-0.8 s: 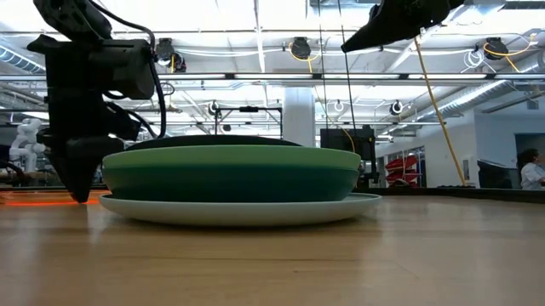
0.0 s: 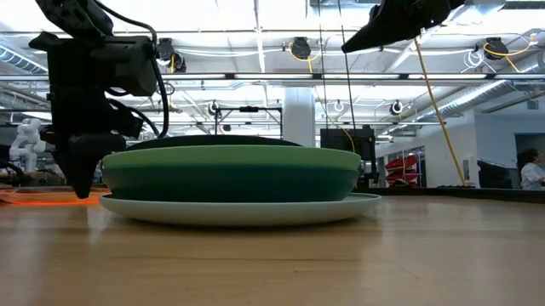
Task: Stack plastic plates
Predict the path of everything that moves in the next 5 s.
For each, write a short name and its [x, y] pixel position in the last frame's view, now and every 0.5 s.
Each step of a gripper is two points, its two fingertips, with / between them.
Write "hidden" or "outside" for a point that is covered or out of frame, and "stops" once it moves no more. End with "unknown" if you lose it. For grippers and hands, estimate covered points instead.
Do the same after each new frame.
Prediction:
translucent orange plastic plate: [54, 196] [104, 148] [204, 45] [214, 89] hidden hidden hidden hidden hidden hidden hidden
robot's left gripper: [85, 197]/[85, 197] [115, 136]/[115, 136] [184, 5]/[184, 5] [192, 49]/[192, 49] [197, 72]/[193, 69] [187, 64]/[176, 64] [156, 64]/[148, 62] [129, 62]/[122, 58] [122, 75]/[118, 70] [127, 98]/[123, 95] [128, 102]/[125, 99]
robot's right gripper: [347, 47]/[345, 48] [347, 47]/[346, 49] [347, 47]/[346, 49] [347, 47]/[346, 49] [347, 47]/[346, 49] [349, 40]/[347, 42] [380, 34]/[376, 37] [419, 33]/[414, 36] [435, 47]/[430, 51] [430, 74]/[427, 75] [426, 74]/[422, 76]

